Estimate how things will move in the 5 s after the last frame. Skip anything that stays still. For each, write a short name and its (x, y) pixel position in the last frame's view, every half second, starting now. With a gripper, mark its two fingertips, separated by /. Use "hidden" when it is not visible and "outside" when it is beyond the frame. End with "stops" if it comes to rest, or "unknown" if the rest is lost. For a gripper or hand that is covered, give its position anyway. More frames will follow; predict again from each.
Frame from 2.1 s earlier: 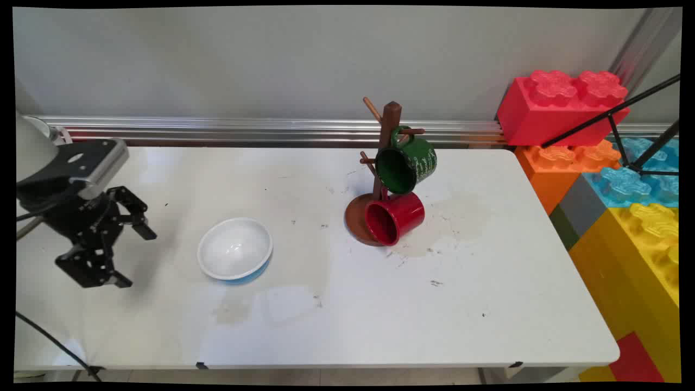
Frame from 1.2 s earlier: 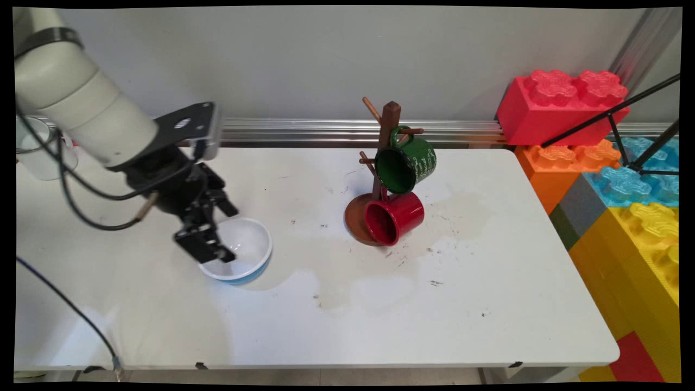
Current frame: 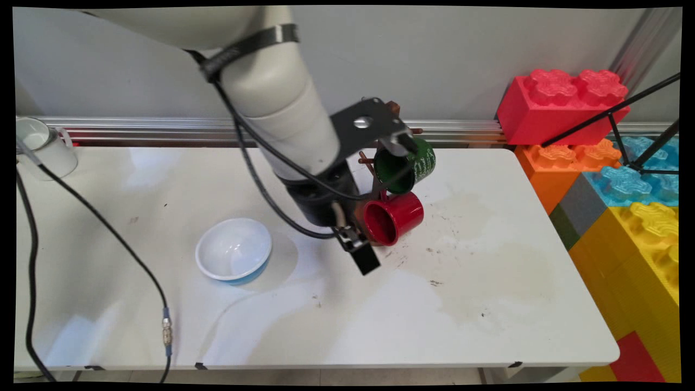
black two-finger gripper: (372, 268)/(354, 217) (397, 259)/(373, 211) (421, 249)/(393, 205) (438, 234)/(406, 192) (445, 217)/(410, 178) (447, 205)/(410, 169) (451, 202)/(412, 167) (455, 200)/(415, 166) (449, 195)/(414, 167) (437, 187)/(417, 170) (435, 188)/(416, 171)

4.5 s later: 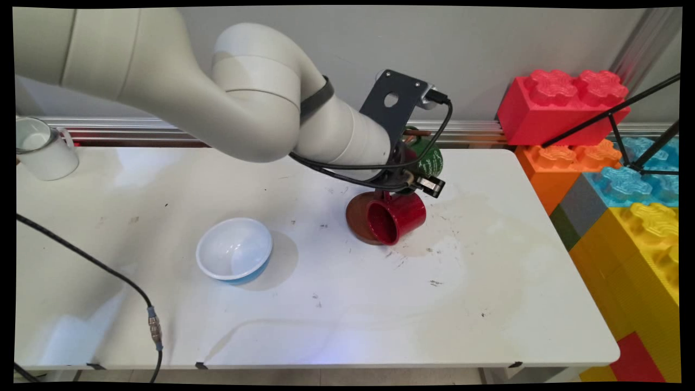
green mug with white lettering: (413, 162) (411, 163) (409, 163) (407, 161) (404, 157) (407, 154) (417, 155) (430, 156) (441, 160) (437, 170) (400, 186)
black two-finger gripper: (438, 187)/(417, 169) (435, 188)/(416, 171) (432, 188)/(414, 171) (428, 184)/(411, 168) (421, 179)/(409, 165) (422, 176)/(411, 164) (430, 180)/(420, 166) (440, 183)/(432, 168) (448, 189)/(441, 173) (438, 198)/(433, 182) (396, 212)/(394, 197)

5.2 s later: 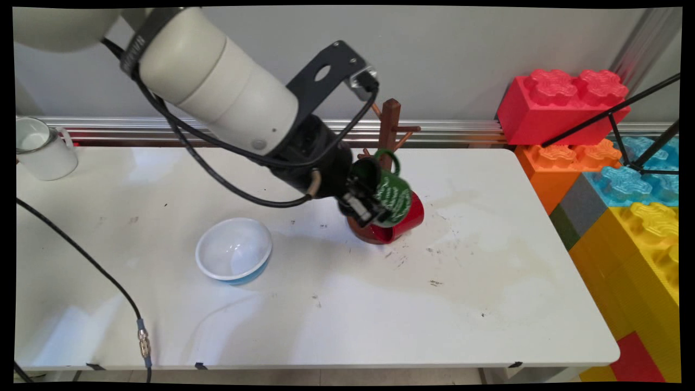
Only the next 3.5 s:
green mug with white lettering: (380, 193) (327, 192) (291, 179) (285, 176) (291, 188) (298, 202) (300, 210) (295, 213)
black two-finger gripper: (375, 218)/(375, 203) (321, 216)/(321, 201) (282, 200)/(285, 188) (279, 195)/(281, 184) (286, 205)/(288, 195) (294, 217)/(295, 207) (295, 224)/(296, 214) (293, 226)/(294, 215)

